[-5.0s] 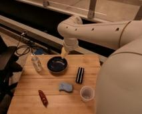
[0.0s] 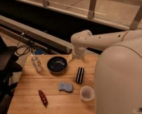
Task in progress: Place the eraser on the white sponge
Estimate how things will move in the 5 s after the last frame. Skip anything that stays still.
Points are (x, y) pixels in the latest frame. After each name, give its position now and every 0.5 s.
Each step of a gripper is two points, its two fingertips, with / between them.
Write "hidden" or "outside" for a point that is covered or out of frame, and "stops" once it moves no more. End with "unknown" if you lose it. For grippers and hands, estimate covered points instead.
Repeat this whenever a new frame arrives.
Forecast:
robot's right gripper: (69, 63)/(84, 61) (70, 65)/(85, 65) (71, 66)/(85, 66) (71, 67)/(85, 66) (71, 67)/(85, 67) (71, 68)/(85, 68) (72, 67)/(85, 68) (73, 69)/(87, 71) (73, 70)/(86, 72) stops

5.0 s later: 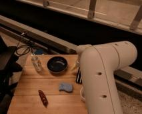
black and white striped eraser: (80, 75) (78, 76) (76, 76) (75, 77) (73, 78) (71, 78) (69, 79) (67, 79) (65, 80) (65, 80) (65, 81)
robot's right gripper: (72, 71)/(85, 72) (73, 72)/(86, 73) (75, 72)/(81, 72) (76, 70)/(80, 70) (70, 70)/(74, 70) (65, 72)/(69, 71) (63, 74)/(67, 73) (62, 76)/(66, 75) (62, 76)/(66, 76) (62, 77)/(66, 76) (61, 77)/(66, 77)

